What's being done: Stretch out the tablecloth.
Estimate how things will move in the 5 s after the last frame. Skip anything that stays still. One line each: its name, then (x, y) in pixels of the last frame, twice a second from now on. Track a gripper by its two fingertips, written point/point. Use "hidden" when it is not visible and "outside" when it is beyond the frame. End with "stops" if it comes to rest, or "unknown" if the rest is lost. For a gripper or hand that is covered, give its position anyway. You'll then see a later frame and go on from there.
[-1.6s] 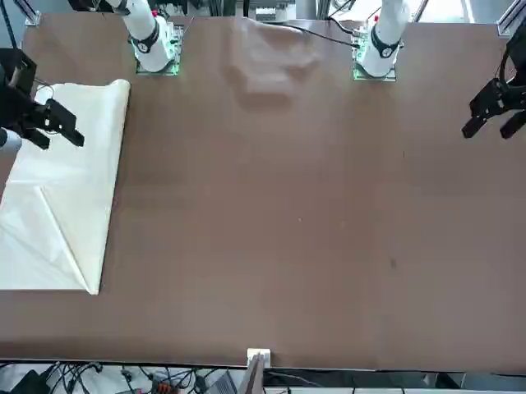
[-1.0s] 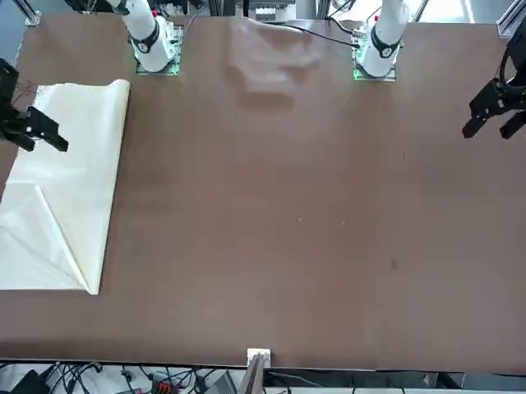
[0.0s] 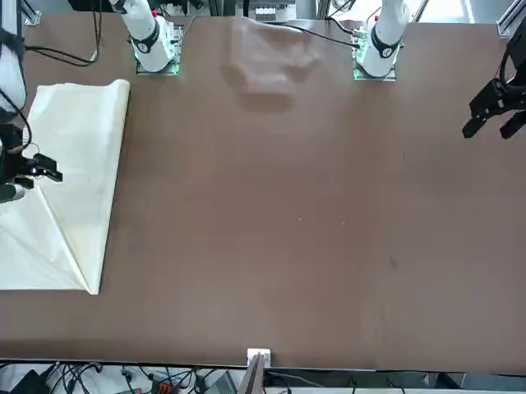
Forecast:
left gripper: (61, 178)/(32, 185) (55, 180)/(28, 193) (51, 186)/(26, 203) (52, 190)/(29, 208) (55, 188)/(34, 206) (54, 190)/(36, 206) (51, 195)/(37, 207) (48, 199)/(37, 208) (49, 204)/(43, 211) (62, 212)/(58, 217) (86, 218)/(82, 223)

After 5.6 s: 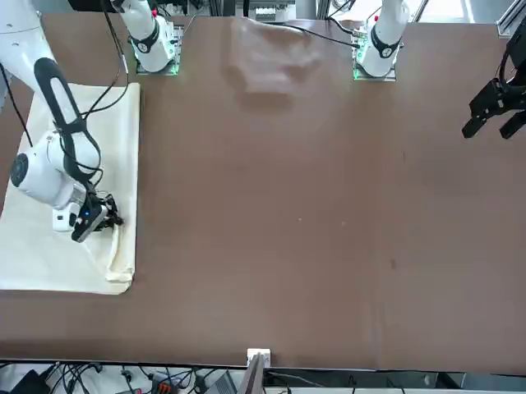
white tablecloth: (72, 195) (74, 195) (78, 197) (80, 197) (82, 198) (84, 199) (86, 199) (89, 198) (92, 197) stops
left gripper: (122, 222)/(118, 226) (140, 226)/(137, 229) (159, 230)/(156, 234) (166, 241)/(163, 244) (170, 253)/(168, 256) (174, 266)/(172, 268) (175, 271)/(173, 274) (175, 276)/(173, 279) (178, 279)/(175, 281) (180, 282)/(178, 285) (178, 284)/(175, 286)

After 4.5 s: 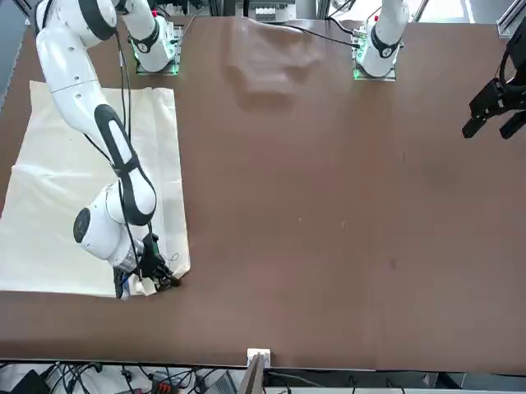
white tablecloth: (95, 196) (95, 196) (97, 196) (102, 196) (106, 196) (108, 197) stops
left gripper: (180, 282)/(178, 285) (178, 284)/(175, 286) (182, 286)/(179, 289) (189, 290)/(187, 293) (197, 292)/(195, 295) (203, 292)/(200, 295) (206, 293)/(203, 296) (205, 293)/(203, 296) (204, 292)/(201, 295) stops

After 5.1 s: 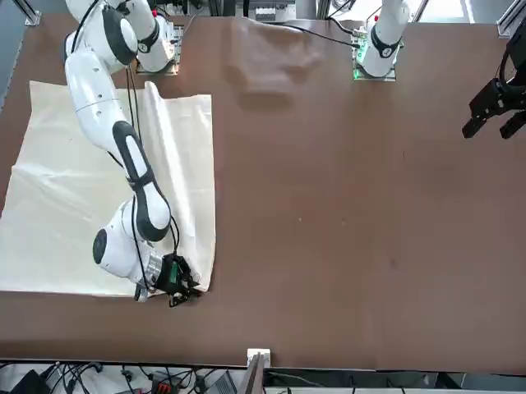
left gripper: (201, 292)/(198, 295) (203, 292)/(201, 295) (210, 292)/(207, 295) (214, 292)/(211, 295) (208, 292)/(206, 299) (204, 288)/(202, 305) (202, 285)/(196, 313) (185, 292)/(182, 322) (146, 297)/(146, 323) (110, 297)/(107, 308) (82, 283)/(79, 288)

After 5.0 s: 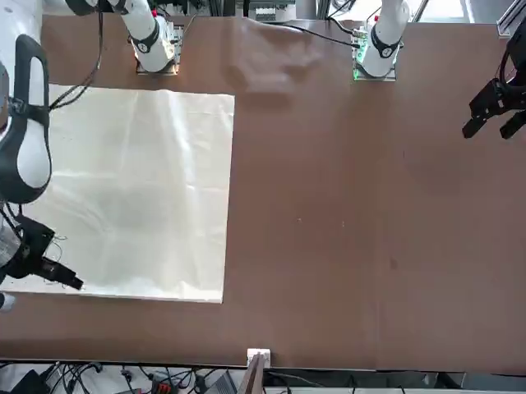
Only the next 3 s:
left gripper: (82, 283)/(79, 288) (63, 236)/(60, 242) (56, 197)/(52, 202) (58, 168)/(53, 172) (57, 155)/(53, 160) stops

